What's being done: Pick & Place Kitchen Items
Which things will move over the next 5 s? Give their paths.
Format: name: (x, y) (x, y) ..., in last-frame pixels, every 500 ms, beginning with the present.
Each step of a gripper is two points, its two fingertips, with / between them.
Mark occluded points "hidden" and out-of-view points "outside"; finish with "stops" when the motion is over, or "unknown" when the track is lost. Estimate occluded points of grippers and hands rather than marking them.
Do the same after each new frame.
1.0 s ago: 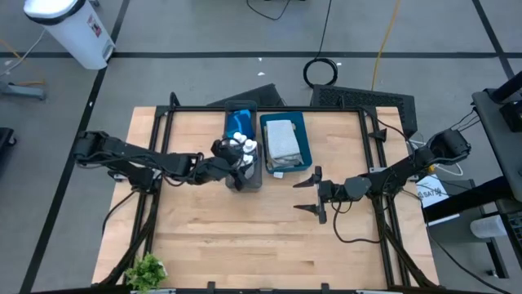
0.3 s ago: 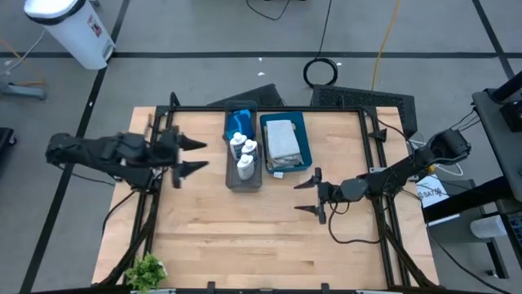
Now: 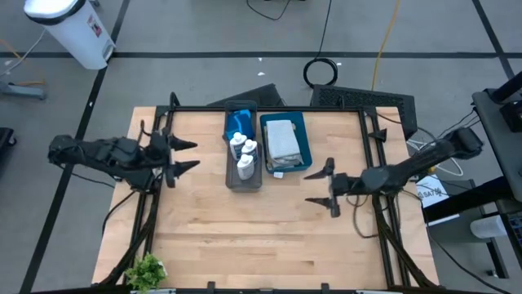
robot's left gripper: (198, 144)/(200, 160) (200, 152)/(202, 167) (204, 157)/(205, 172) stops
robot's right gripper: (304, 198)/(303, 180) (334, 188)/(330, 169) (344, 184)/(340, 166) (331, 185)/(330, 168) stops

